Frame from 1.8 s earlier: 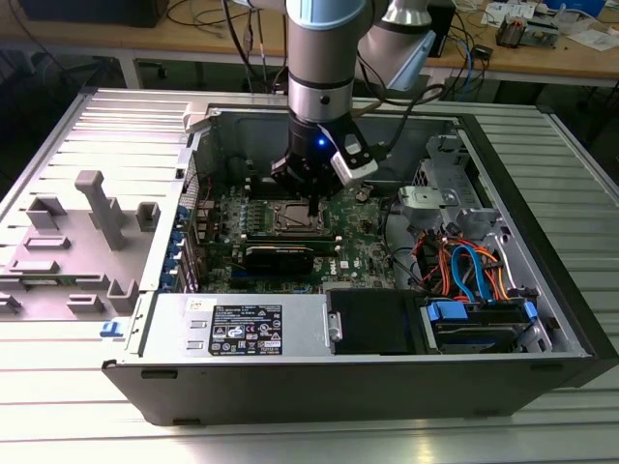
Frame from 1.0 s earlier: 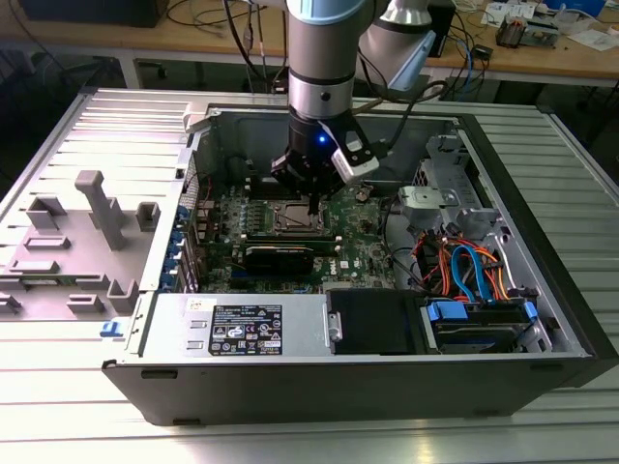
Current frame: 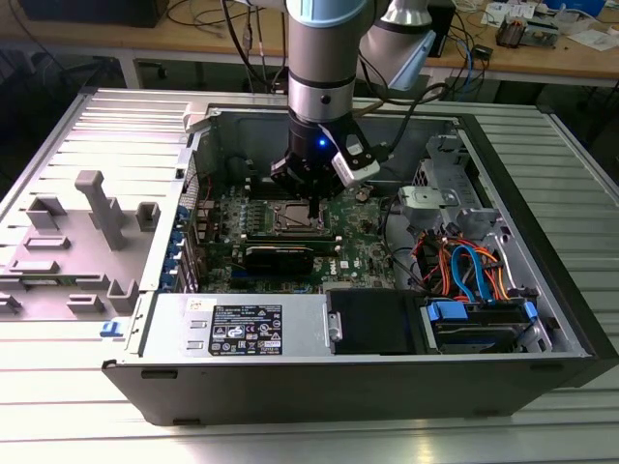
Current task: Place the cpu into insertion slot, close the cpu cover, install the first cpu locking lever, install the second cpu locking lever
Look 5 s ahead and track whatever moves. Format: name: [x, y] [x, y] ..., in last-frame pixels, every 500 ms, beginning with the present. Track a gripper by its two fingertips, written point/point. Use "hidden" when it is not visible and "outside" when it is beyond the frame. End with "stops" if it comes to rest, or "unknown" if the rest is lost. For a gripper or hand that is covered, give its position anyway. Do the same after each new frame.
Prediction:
gripper: [314, 213]/[313, 213] [314, 213]/[313, 213] [313, 213]/[313, 213] [310, 214]/[309, 214] [309, 220]/[309, 220] [307, 217]/[307, 217] [304, 220]/[304, 220] [299, 221]/[299, 221] stops

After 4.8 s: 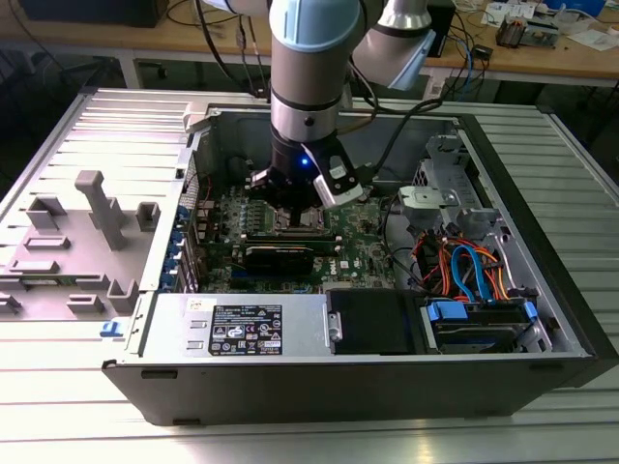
gripper: [296, 221]/[296, 221] [293, 223]/[292, 223] [292, 225]/[291, 225] [288, 224]/[287, 224] [284, 223]/[284, 223] [281, 222]/[281, 222] [282, 224]/[282, 224] [282, 226]/[282, 226] [281, 227]/[281, 227] stops

